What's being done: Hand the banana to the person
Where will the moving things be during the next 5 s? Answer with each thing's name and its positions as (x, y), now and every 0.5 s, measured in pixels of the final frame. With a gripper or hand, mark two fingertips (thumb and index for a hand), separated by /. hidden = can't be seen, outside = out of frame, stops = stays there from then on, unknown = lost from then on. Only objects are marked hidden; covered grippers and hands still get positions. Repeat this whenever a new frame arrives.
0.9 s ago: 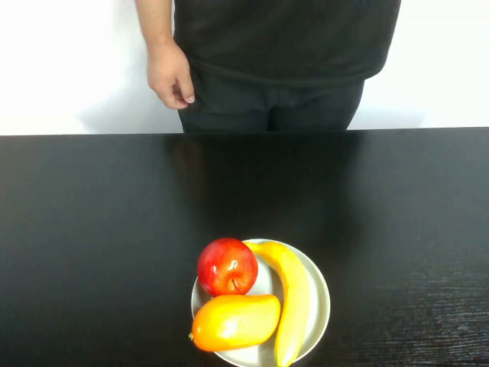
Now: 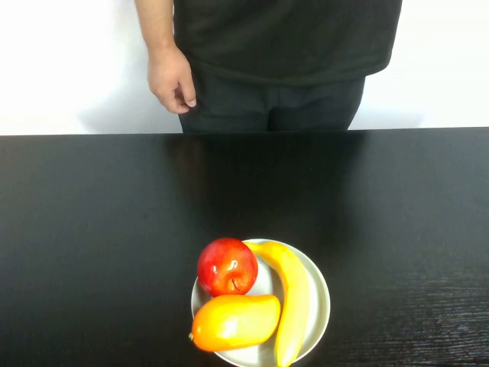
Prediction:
human hand on the left: (192, 104)/(187, 111) (190, 105)/(186, 111) (188, 105)/(184, 111) (186, 105)/(183, 111) (184, 105)/(180, 111) (183, 105)/(179, 111) (181, 105)/(177, 111) (180, 105)/(175, 110) (177, 105)/(172, 111) stops
robot's right gripper: outside outside outside outside outside outside outside (360, 294)/(368, 291) (288, 289)/(318, 280) (288, 282)/(318, 275) (296, 283)/(307, 280)

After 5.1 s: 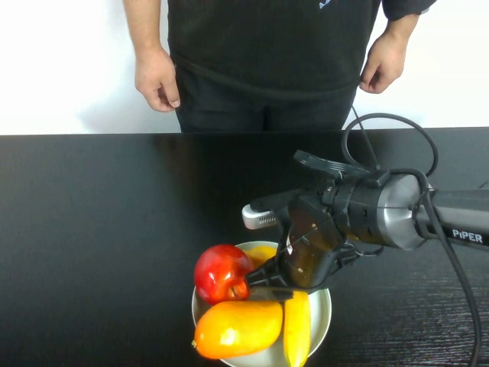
yellow banana: (293, 298) (326, 258) (300, 207) (274, 155) (259, 125) (262, 126) (262, 124) (259, 124) (252, 124) stops
human hand on the left: (176, 105)/(171, 110) (163, 123)/(151, 124) (179, 140)/(192, 146) (195, 157)/(232, 167) (202, 165)/(255, 175) (195, 161)/(251, 161) (189, 161)/(243, 125) (186, 162)/(238, 117) (179, 163)/(232, 117) stops
human hand on the right: (363, 82)/(361, 88) (364, 81)/(363, 86) outside outside outside outside outside (390, 53)/(397, 55) (383, 56)/(385, 60) (379, 58)/(380, 63) (380, 59)/(381, 63)
robot's right gripper: (303, 282)/(303, 282) (352, 237)/(353, 237) (399, 137)/(399, 137) (285, 71)/(285, 71) (284, 79)/(285, 74) (295, 99)/(305, 55) (403, 69)/(406, 66) (484, 164)/(484, 164) outside outside outside

